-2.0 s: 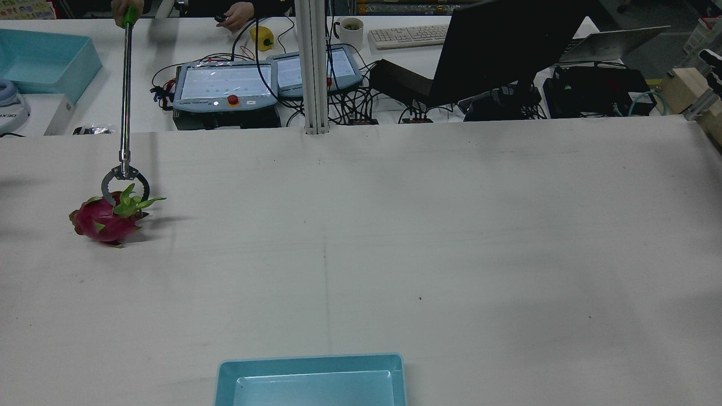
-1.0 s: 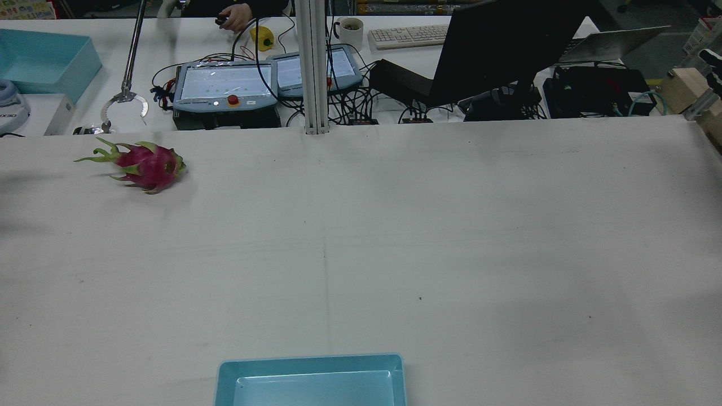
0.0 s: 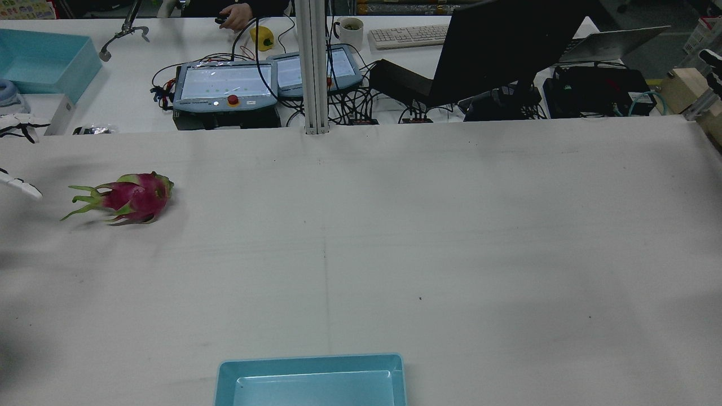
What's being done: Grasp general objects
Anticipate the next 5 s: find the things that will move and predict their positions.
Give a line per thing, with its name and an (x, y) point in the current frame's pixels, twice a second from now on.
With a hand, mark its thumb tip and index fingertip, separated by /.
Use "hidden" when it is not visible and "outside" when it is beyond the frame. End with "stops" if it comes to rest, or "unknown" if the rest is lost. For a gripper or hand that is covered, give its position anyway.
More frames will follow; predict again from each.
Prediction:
metal reacher tool with green handle: (133, 6) (128, 48) (124, 62) stops
white five-fingered robot hand: (41, 196)/(49, 122) (59, 201)/(63, 110) (93, 216)/(94, 115) (115, 215)/(114, 116) (141, 230)/(152, 135) (147, 230)/(162, 136) (147, 229)/(165, 139) (148, 228)/(167, 141) (149, 228)/(165, 146) (150, 220)/(159, 162) (152, 222)/(148, 169)

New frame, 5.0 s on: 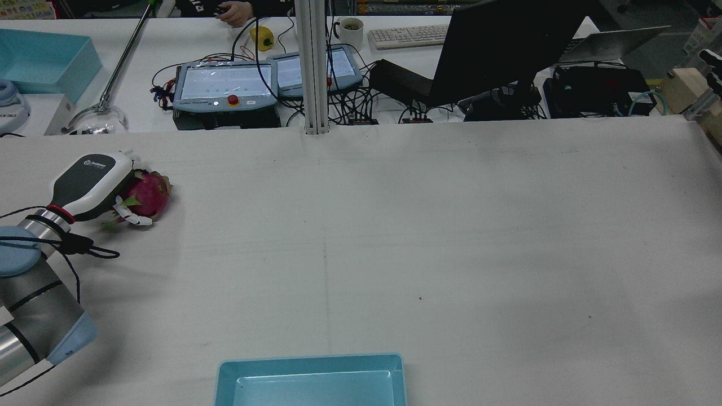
pink dragon fruit: (137, 195) (152, 188) (185, 189) (218, 203) (244, 236) (283, 310) (296, 358) (299, 379) (309, 386) (340, 396) (332, 401)
white five-fingered robot hand: (151, 222)/(147, 169) (163, 215)/(167, 164) (192, 216)/(204, 167) (216, 232)/(241, 177) (234, 270)/(275, 209) (267, 348)/(321, 288) (273, 396)/(337, 339) (263, 405)/(343, 365) (258, 405)/(358, 375) (256, 404)/(383, 365) (225, 368)/(345, 312)

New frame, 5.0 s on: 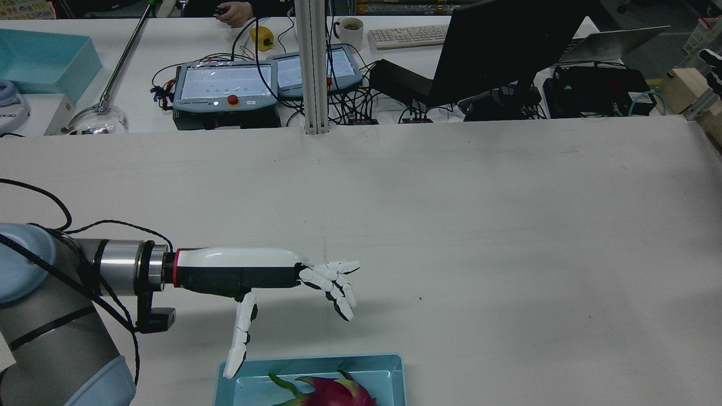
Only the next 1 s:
white five-fingered robot hand: (228, 376)/(350, 318) (172, 227)/(242, 190) (117, 146)/(162, 109)

